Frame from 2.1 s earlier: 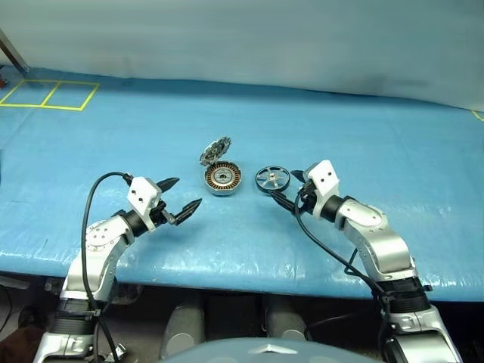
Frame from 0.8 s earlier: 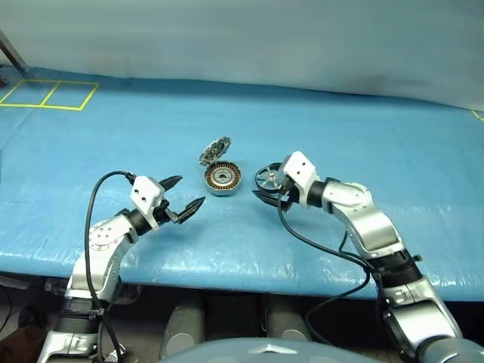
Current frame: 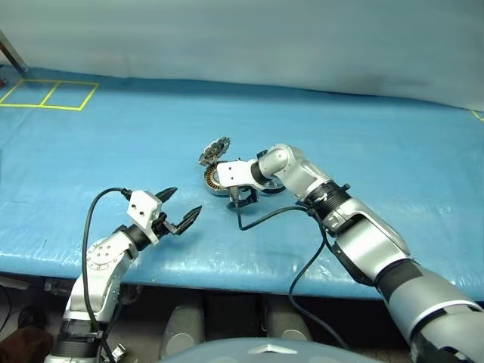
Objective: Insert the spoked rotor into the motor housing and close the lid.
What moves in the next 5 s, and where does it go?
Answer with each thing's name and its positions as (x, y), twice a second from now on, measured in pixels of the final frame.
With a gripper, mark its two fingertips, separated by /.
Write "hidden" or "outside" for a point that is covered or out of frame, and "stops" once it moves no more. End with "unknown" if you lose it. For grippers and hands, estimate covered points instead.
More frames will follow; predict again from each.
motor housing with copper coils and lid: (221, 169) (214, 178) (205, 190) (198, 190) (192, 192) (191, 194) (191, 193) (192, 194) stops
spoked rotor: (271, 180) (266, 180) (260, 181) (261, 182) (262, 183) (260, 181) hidden hidden hidden hidden hidden
left gripper: (178, 188)/(202, 206) (176, 188)/(200, 206) (173, 188)/(198, 206) (166, 192)/(191, 210) (157, 195)/(184, 213) (160, 198)/(185, 217) (156, 207)/(183, 223) (154, 207)/(181, 222) (157, 204)/(183, 220) (155, 207)/(181, 223) (154, 209)/(180, 226)
right gripper: (233, 169)/(226, 206) (222, 176)/(213, 210) (209, 184)/(198, 217) (204, 185)/(192, 220) (198, 187)/(185, 225) (209, 199)/(209, 240) (199, 187)/(197, 233) (199, 189)/(202, 228) (198, 189)/(198, 225) (197, 190)/(193, 225) (196, 190)/(187, 225)

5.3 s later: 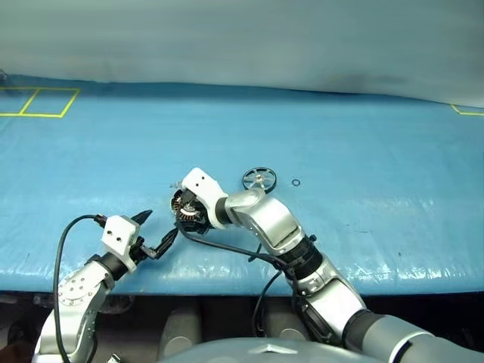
small black ring washer: (296, 182) (296, 182) (296, 182) (296, 182) hidden (252, 201) (227, 202) (197, 203) (190, 202) stops
left gripper: (153, 211)/(178, 228) (160, 204)/(185, 222) (168, 200)/(192, 221) (177, 202)/(199, 226) (180, 204)/(202, 227) (179, 208)/(201, 232) (167, 206)/(190, 228) (152, 201)/(178, 221) (149, 203)/(175, 222) stops
right gripper: (196, 191)/(184, 225) (218, 190)/(202, 220) (267, 186)/(250, 198) (305, 182)/(285, 182) (300, 182)/(293, 183) (261, 195)/(257, 199) (227, 198)/(223, 204) (196, 199)/(193, 205) (189, 198)/(186, 203) stops

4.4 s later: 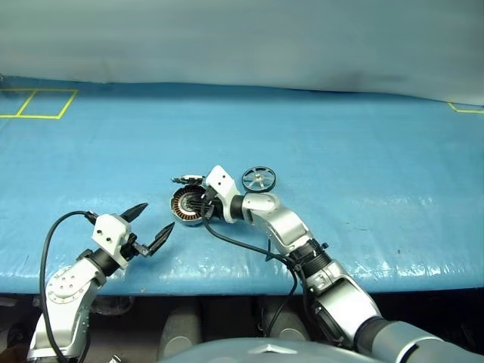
spoked rotor: (259, 181) (259, 181) (259, 181) (259, 181) (260, 181) (259, 181) (259, 181) (262, 181) (259, 172) (238, 190) (211, 201)
left gripper: (148, 203)/(175, 222) (149, 204)/(175, 223) (149, 205)/(175, 224) (148, 206)/(175, 225) (152, 205)/(178, 224) (161, 203)/(185, 224) (163, 201)/(187, 222) (161, 205)/(185, 225) stops
right gripper: (188, 198)/(186, 203) (188, 198)/(186, 203) (187, 197)/(185, 202) (187, 198)/(185, 203) (206, 196)/(204, 200) (262, 176)/(259, 179) (271, 177)/(259, 181) (270, 183)/(261, 187) (266, 179)/(260, 182) (245, 197)/(241, 200) (220, 207)/(216, 210)

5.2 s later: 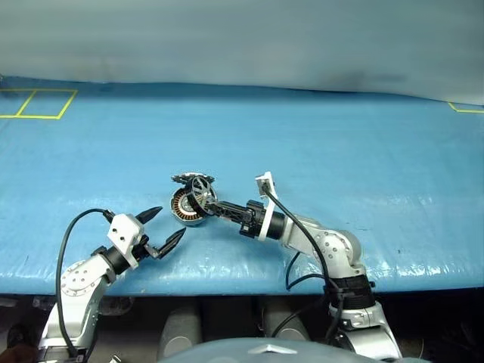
spoked rotor: (201, 197) (199, 193) (196, 196) (191, 202) stops
right gripper: (210, 203)/(206, 206) (207, 199)/(203, 202) (205, 200)/(201, 203) (201, 199)/(197, 203) (197, 197)/(194, 201) (186, 195)/(184, 200) (187, 195)/(185, 202) (193, 194)/(185, 209) (191, 195)/(188, 203) stops

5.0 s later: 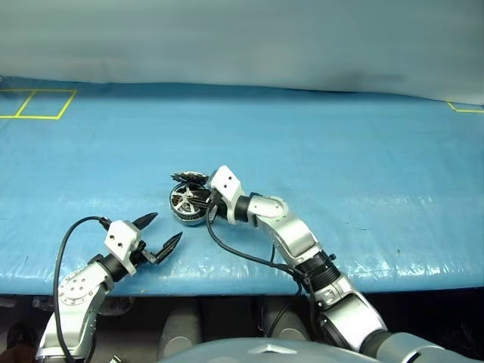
spoked rotor: (189, 200) (189, 199) (189, 201) (189, 201) (193, 201) (213, 199) (241, 195) stops
right gripper: (190, 192)/(187, 200) (192, 190)/(187, 198) (193, 191)/(185, 208) (192, 192)/(186, 205) (195, 194)/(192, 201) (215, 192)/(212, 198) (242, 186)/(236, 194) (230, 182)/(223, 195) (194, 200)/(194, 203) stops

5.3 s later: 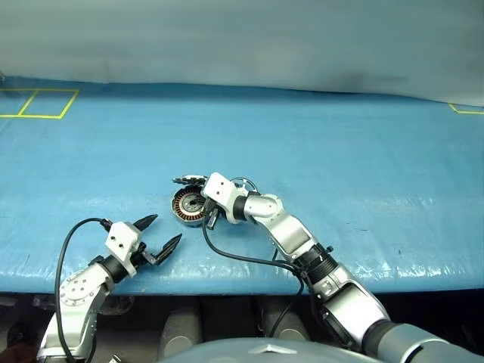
spoked rotor: (241, 195) (241, 195) (241, 195) (241, 195) (242, 194) (238, 197) (222, 205) (203, 200) (199, 195) (197, 196) (194, 199)
left gripper: (158, 215)/(182, 234) (158, 214)/(183, 233) (161, 211)/(185, 230) (165, 207)/(187, 227) (164, 207)/(187, 227) (164, 207)/(187, 227) (164, 206)/(187, 227) (163, 208)/(186, 228) stops
right gripper: (194, 199)/(191, 203) (213, 195)/(213, 199) (239, 191)/(237, 197) (257, 190)/(248, 198) (254, 193)/(247, 199) (248, 199)/(243, 204) (232, 208)/(227, 212) (213, 203)/(209, 207) (208, 196)/(204, 200) (206, 196)/(203, 201) (204, 198)/(200, 203)

